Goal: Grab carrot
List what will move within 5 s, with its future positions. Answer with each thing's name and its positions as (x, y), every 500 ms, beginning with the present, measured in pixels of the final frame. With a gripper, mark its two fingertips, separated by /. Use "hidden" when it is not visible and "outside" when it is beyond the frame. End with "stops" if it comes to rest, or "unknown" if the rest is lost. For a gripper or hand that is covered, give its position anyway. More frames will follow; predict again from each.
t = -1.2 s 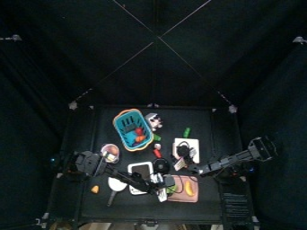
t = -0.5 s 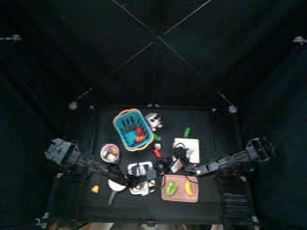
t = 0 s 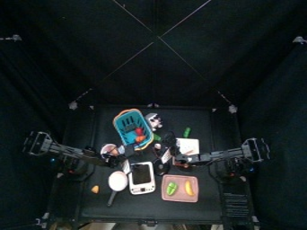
robot's left gripper: (139, 154)/(142, 165) (130, 138)/(133, 148) (126, 131)/(129, 141) (121, 133)/(125, 143) (121, 134)/(125, 143) (121, 133)/(124, 142) stops
robot's right gripper: (154, 149)/(160, 141) (144, 143)/(150, 135) (138, 137)/(143, 130) (132, 133)/(139, 131) (134, 140)/(143, 136) (134, 142)/(139, 134) (134, 141)/(139, 132) (135, 140)/(140, 132) (136, 140)/(141, 132) (136, 139)/(140, 134) (134, 136)/(138, 131)

